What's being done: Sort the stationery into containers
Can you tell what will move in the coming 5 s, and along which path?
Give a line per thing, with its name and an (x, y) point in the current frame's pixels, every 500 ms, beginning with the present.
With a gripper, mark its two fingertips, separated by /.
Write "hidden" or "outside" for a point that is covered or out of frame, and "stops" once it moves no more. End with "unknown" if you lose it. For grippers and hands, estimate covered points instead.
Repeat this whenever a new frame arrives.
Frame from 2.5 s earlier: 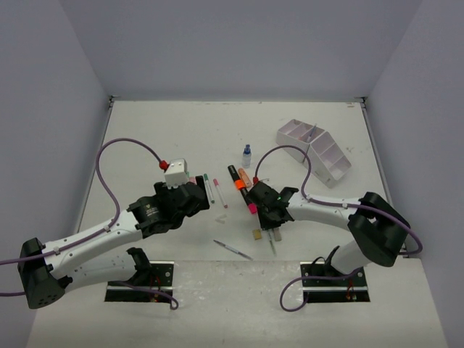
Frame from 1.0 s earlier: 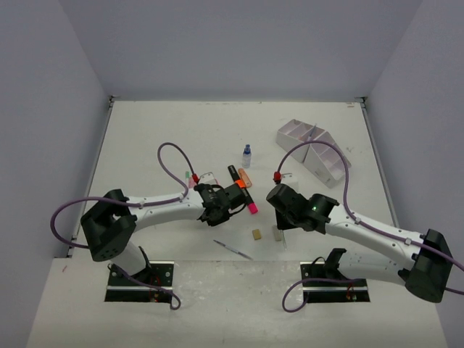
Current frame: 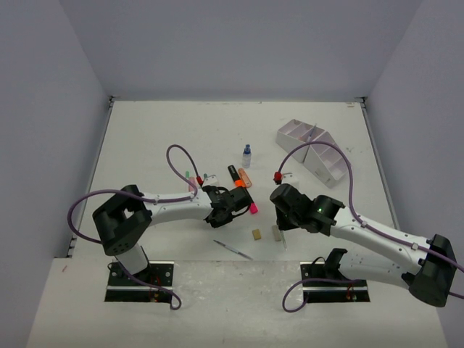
green pen: (281, 228) (281, 228) (281, 228) (274, 228) (247, 230) (235, 227) (238, 223) stops
robot's left gripper: (219, 221)/(223, 219) (218, 220)/(222, 218) (216, 221)/(220, 220) (211, 218)/(212, 218) (228, 190)/(229, 190) (235, 185)/(235, 185) (235, 186)/(235, 186) (237, 189)/(237, 189) stops
robot's right gripper: (279, 221)/(280, 221) (279, 222)/(280, 221) (279, 222)/(280, 221) (275, 222)/(276, 222) (237, 230)/(237, 230) (232, 223)/(232, 222) (238, 216)/(239, 216) stops

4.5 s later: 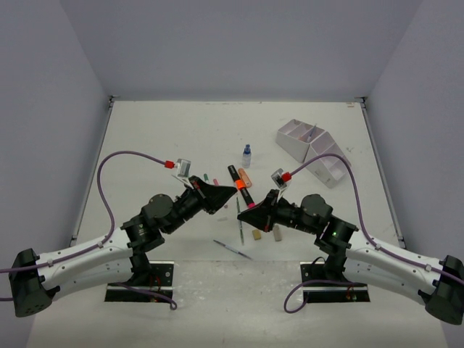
green pen: (240, 220) (240, 220) (242, 217) (244, 214) (241, 213) (237, 212) (235, 214) (237, 215) (238, 211) (235, 197) (250, 171)
clear pen cap: (236, 191) (238, 192) (238, 193) (238, 193) (236, 191) (233, 189) (232, 191) (234, 192) (235, 189) (231, 178) hidden
robot's left gripper: (235, 188)/(236, 188) (237, 190)/(237, 190) (238, 191)/(239, 191) (238, 190)/(238, 190) (240, 193)/(240, 193) (238, 194)/(238, 194) (234, 183)/(244, 192) (242, 187)/(242, 188) (243, 184)/(243, 184) (238, 170)/(238, 171) (229, 169)/(231, 170)
robot's right gripper: (238, 215)/(238, 215) (238, 215)/(239, 215) (240, 213)/(240, 213) (242, 205)/(242, 204) (237, 205)/(237, 205) (227, 212)/(227, 211) (227, 214)/(227, 213) (230, 215)/(230, 215) (231, 207)/(231, 206) (227, 193)/(228, 192) (215, 192)/(216, 191)

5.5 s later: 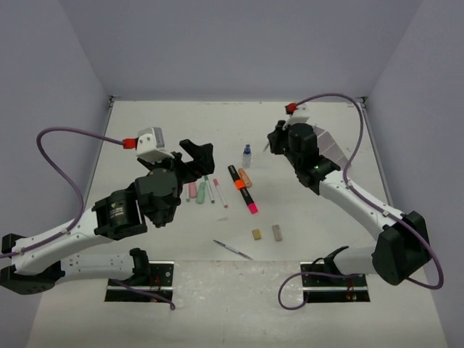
green pen: (274, 138) hidden hidden (310, 134) stops
blue pen: (233, 249) (233, 249) (233, 249) (233, 249) (233, 249) (235, 245) (254, 216) (273, 186) (278, 187) (280, 188) (276, 190)
robot's left gripper: (182, 153)/(210, 145) (188, 187)/(216, 186) (184, 192)/(212, 190) (176, 198)/(203, 194) (141, 187)/(167, 177) (143, 189)/(171, 181) (145, 189)/(172, 182) (177, 200)/(203, 190) (205, 218)/(225, 202) (206, 228)/(223, 213) (211, 228)/(225, 216)
robot's right gripper: (270, 135)/(271, 135) (323, 114)/(324, 115) (311, 126)/(317, 127) (287, 126)/(300, 126) (229, 244)/(237, 229) (235, 251)/(240, 242) (235, 249)/(235, 249) (272, 186)/(272, 186) (279, 189)/(279, 189) (280, 189)/(281, 189) (276, 192)/(276, 192)

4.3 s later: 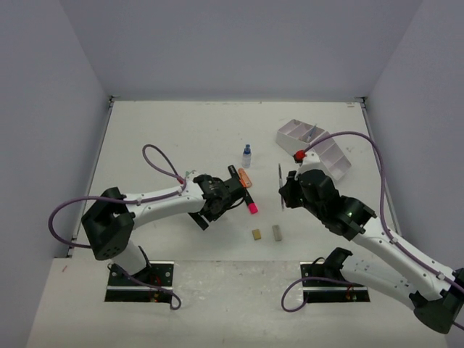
blue pen: (281, 187) (277, 189) (275, 191) (274, 191) (273, 192) (251, 211) (245, 208) (247, 204) stops
clear pen cap: (223, 219) hidden hidden hidden (220, 222) (231, 167) (244, 168) (244, 171) stops
robot's left gripper: (206, 222)/(223, 205) (210, 230)/(225, 216) (213, 226)/(223, 217) (218, 224)/(224, 219) (225, 219)/(225, 219) (230, 167)/(230, 167) (243, 166)/(243, 166) (244, 170)/(244, 170) stops
robot's right gripper: (281, 189)/(282, 189) (277, 191)/(278, 191) (275, 193)/(276, 193) (274, 193)/(274, 193) (273, 195)/(273, 195) (253, 215)/(253, 215) (245, 212)/(245, 211) (247, 207)/(247, 207) stops

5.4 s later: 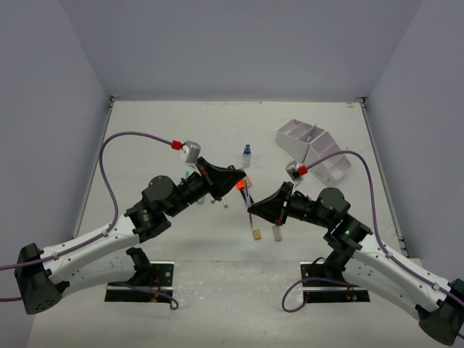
blue pen: (249, 205) (249, 205) (250, 204) (250, 201) (249, 197) (249, 194) (249, 189) (248, 186) (247, 187) (244, 189) (244, 190)
robot's left gripper: (244, 172)/(244, 172) (245, 175)/(245, 175) (244, 173)/(244, 173) (245, 174)/(245, 174) (247, 175)/(247, 175) (246, 173)/(246, 173) (247, 174)/(250, 177) (252, 183)/(252, 183) (250, 183)/(251, 184) (241, 166)/(250, 177) (244, 165)/(247, 169)
robot's right gripper: (249, 208)/(249, 208) (249, 208)/(250, 208) (250, 208)/(250, 208) (251, 207)/(251, 207) (249, 201)/(249, 201) (247, 197)/(247, 197) (250, 194)/(250, 194) (248, 189)/(248, 188) (237, 195)/(238, 194) (235, 200)/(235, 199) (234, 202)/(234, 201)

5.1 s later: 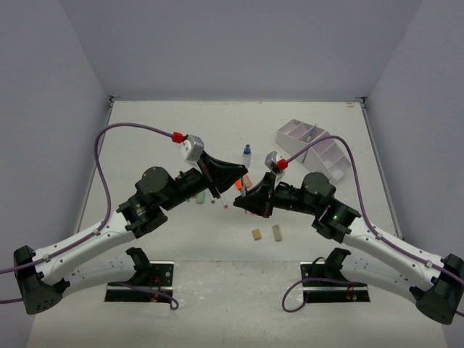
blue pen: (244, 190) (236, 177) (232, 172) (238, 156) (246, 143) hidden hidden (313, 134) stops
clear pen cap: (241, 170) (235, 157) (234, 152) (244, 138) (254, 127) hidden hidden (319, 128) stops
robot's left gripper: (245, 167)/(246, 168) (241, 157)/(242, 157) (237, 152)/(237, 152) (226, 142)/(239, 148) (168, 139)/(198, 135) (196, 168)/(225, 171) (200, 170)/(227, 174) (196, 174)/(224, 176) (167, 177)/(196, 172) (160, 180)/(190, 177) (159, 180)/(189, 179)
robot's right gripper: (234, 201)/(234, 200) (227, 185)/(228, 184) (224, 180)/(224, 179) (219, 171)/(219, 170) (279, 132)/(280, 132) (313, 126)/(314, 126) (311, 129)/(318, 131) (296, 131)/(307, 133) (272, 218)/(285, 216) (272, 228)/(279, 227) (276, 231)/(279, 230)

